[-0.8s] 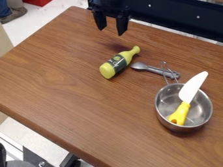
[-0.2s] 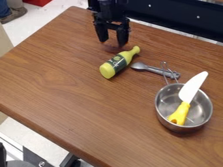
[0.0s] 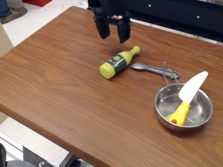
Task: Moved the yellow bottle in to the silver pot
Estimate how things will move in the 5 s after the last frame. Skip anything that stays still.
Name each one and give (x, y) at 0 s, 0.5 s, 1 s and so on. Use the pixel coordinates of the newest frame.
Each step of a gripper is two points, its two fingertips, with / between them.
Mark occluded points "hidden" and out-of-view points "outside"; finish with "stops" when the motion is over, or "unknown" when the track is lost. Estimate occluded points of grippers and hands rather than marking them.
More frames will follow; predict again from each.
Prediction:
yellow bottle with green label: (119, 63) (119, 63) (119, 63) (119, 63) (119, 63) (119, 63) (117, 59) (112, 48) (119, 40) (143, 58) (165, 73)
black robot gripper: (105, 38)/(124, 42) (101, 46)/(119, 51) (103, 52)/(122, 60) (104, 55)/(122, 64) (102, 59)/(119, 68) (104, 66)/(118, 74) (104, 64)/(116, 73) (98, 53)/(110, 62) (105, 45)/(114, 54) (129, 62)/(133, 72) (149, 75)/(151, 87)

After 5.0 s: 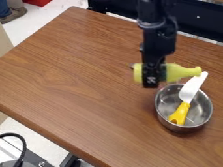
yellow bottle with green label: (165, 73) (185, 82) (188, 97) (188, 96) (185, 95) (183, 95) stops
black robot gripper: (149, 75)/(151, 87) (170, 87)/(174, 99) (173, 102)/(179, 113) (173, 102)/(180, 113) (171, 102)/(180, 113) (163, 89)/(175, 107) (149, 73)/(163, 92) (135, 59)/(149, 74) (121, 44)/(135, 57) (96, 37)/(108, 48) (80, 32)/(92, 43)

